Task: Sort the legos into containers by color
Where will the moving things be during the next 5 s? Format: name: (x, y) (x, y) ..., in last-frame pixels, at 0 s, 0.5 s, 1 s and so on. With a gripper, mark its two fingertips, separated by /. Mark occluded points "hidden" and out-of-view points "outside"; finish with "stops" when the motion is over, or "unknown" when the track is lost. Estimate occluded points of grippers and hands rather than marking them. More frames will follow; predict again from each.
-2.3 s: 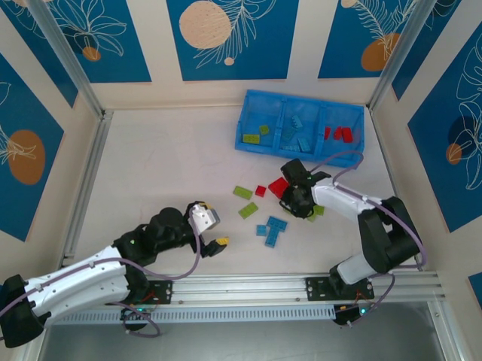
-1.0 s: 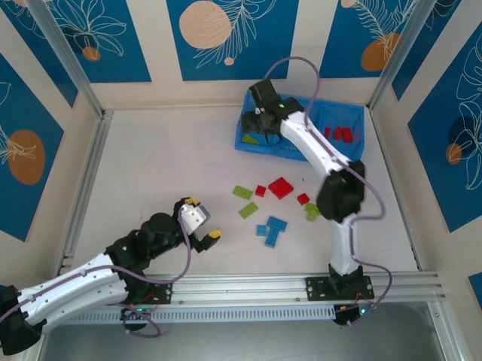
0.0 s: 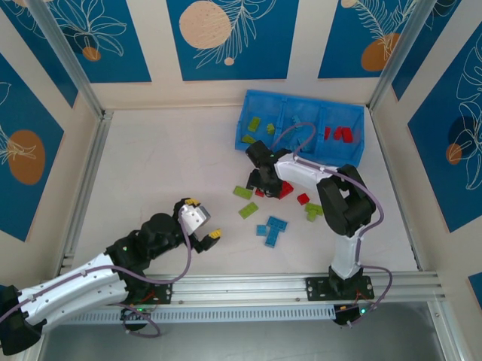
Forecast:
small red lego brick: (261, 191) hidden hidden hidden (339, 143) (344, 144) (345, 144) (345, 144) hidden hidden (345, 144)
long blue lego brick: (277, 223) (277, 223) (277, 223) (277, 223) (277, 223) (277, 223) (277, 223) (278, 222) hidden (302, 132) (302, 132)
robot's left gripper: (200, 204)/(218, 228) (200, 204)/(218, 228) (200, 204)/(218, 228) (199, 204)/(218, 227) (202, 205)/(220, 229) (202, 207)/(221, 229) (201, 206)/(221, 228) (201, 206)/(221, 228) (201, 206)/(220, 228) (197, 205)/(217, 226) (191, 199)/(215, 213)
robot's right gripper: (254, 188)/(271, 192) (261, 192)/(268, 195) (321, 154)/(326, 160) (338, 125)/(347, 137) (316, 145)/(328, 156) (270, 207)/(289, 210) (268, 220)/(294, 226) (272, 219)/(287, 226) (288, 140)/(302, 149) (290, 109)/(310, 123) (267, 161)/(291, 167)

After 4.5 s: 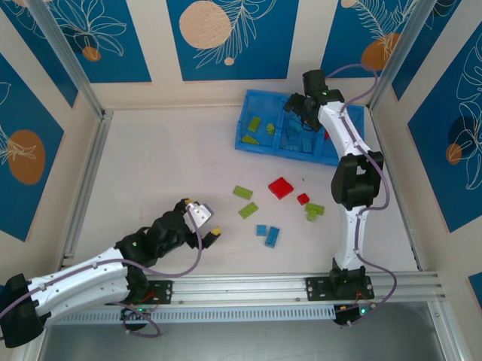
long green lego brick: (242, 193) (242, 193) hidden hidden hidden (259, 117) (260, 132) stops
robot's left gripper: (197, 205)/(217, 226) (191, 199)/(216, 213) (230, 185)/(254, 193) (234, 192)/(249, 198) (237, 176)/(251, 183) (248, 115)/(264, 122) (243, 120)/(264, 130) (206, 175)/(228, 193) (190, 199)/(212, 217) stops
robot's right gripper: (290, 109)/(310, 123) (267, 163)/(291, 168) (273, 188)/(297, 192) (272, 189)/(296, 192) (271, 190)/(295, 193) (275, 190)/(299, 193) (283, 195)/(307, 202) (275, 192)/(298, 201) (270, 192)/(294, 184) (274, 198)/(288, 192) (271, 199)/(285, 194)

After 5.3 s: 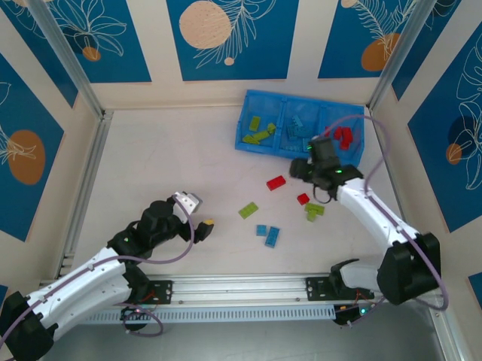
small green lego brick: (312, 216) (312, 216) (312, 216) (312, 216) (311, 215) (305, 206) (274, 164) (250, 131) stops
robot's right gripper: (296, 168)/(311, 171) (335, 126)/(349, 141) (328, 154)/(345, 175) (308, 211)/(326, 227) (309, 210)/(318, 217) (303, 203)/(308, 206) (258, 118)/(263, 119) (252, 120)/(268, 121) (295, 179)/(317, 188) (306, 204)/(327, 219) (300, 204)/(317, 210)

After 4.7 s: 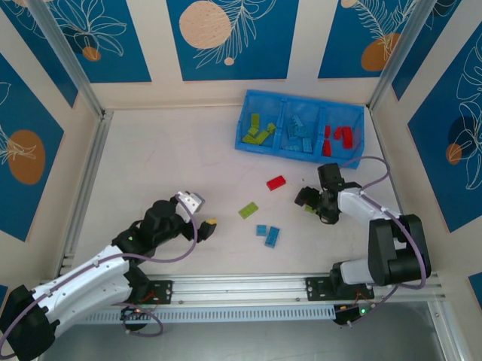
long green lego brick: (314, 209) (300, 205) hidden hidden hidden hidden (267, 121) stops
robot's left gripper: (193, 201)/(214, 219) (193, 201)/(214, 219) (193, 200)/(214, 219) (193, 200)/(214, 219) (193, 201)/(214, 219) (193, 202)/(214, 220) (212, 205)/(233, 209) (246, 225)/(262, 226) (249, 228)/(264, 229) (240, 229)/(256, 231) (243, 229)/(258, 233)
robot's right gripper: (301, 203)/(323, 215) (292, 203)/(310, 208) (289, 204)/(305, 206) (282, 178)/(297, 181) (248, 108)/(270, 113) (263, 146)/(288, 152) (286, 190)/(310, 197) (287, 193)/(311, 201) stops

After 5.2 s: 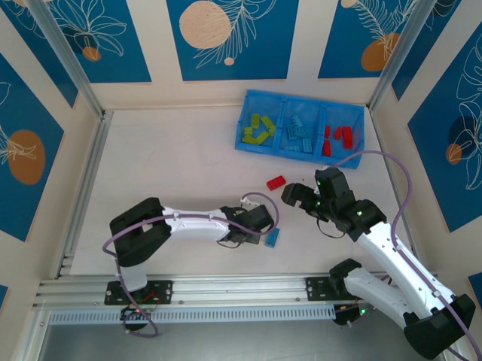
long blue lego brick: (272, 237) (272, 237) (272, 237) (272, 237) (272, 237) (272, 237) hidden (297, 118) hidden (294, 120) (294, 120)
robot's left gripper: (245, 230)/(253, 232) (275, 185)/(282, 188) (294, 133)/(303, 137) (285, 140)/(298, 147) (241, 189)/(254, 211) (215, 212)/(229, 238) (208, 208)/(225, 234) (205, 206)/(223, 231) (208, 207)/(225, 232) (230, 189)/(250, 207) (242, 202)/(257, 215)
robot's right gripper: (287, 194)/(310, 203) (291, 190)/(312, 201) (301, 192)/(322, 204) (302, 197)/(322, 208) (270, 223)/(294, 227) (267, 240)/(279, 241) (283, 171)/(290, 173) (296, 107)/(307, 111) (292, 117)/(308, 123) (276, 181)/(293, 184) (276, 203)/(296, 206)

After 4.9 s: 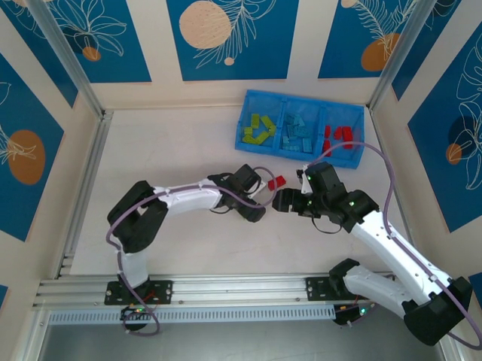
small red lego brick: hidden hidden hidden hidden hidden (300, 195) (299, 196) (296, 198) (340, 140) stops
small green lego brick: (272, 130) (272, 130) (272, 130) (271, 133) (268, 142) stops
robot's left gripper: (241, 198)/(258, 212) (244, 209)/(250, 215) (250, 169)/(258, 175) (261, 122)/(270, 127) (244, 138)/(256, 144) (215, 189)/(228, 204) (206, 202)/(224, 224) (203, 203)/(222, 224) (201, 200)/(220, 222) stops
robot's right gripper: (275, 201)/(294, 204) (276, 203)/(296, 207) (279, 200)/(298, 204) (281, 197)/(300, 202) (277, 194)/(298, 199) (291, 189)/(312, 197) (294, 191)/(304, 195) (303, 179)/(310, 182) (337, 128)/(346, 134) (322, 131)/(337, 141) (267, 169)/(288, 173)

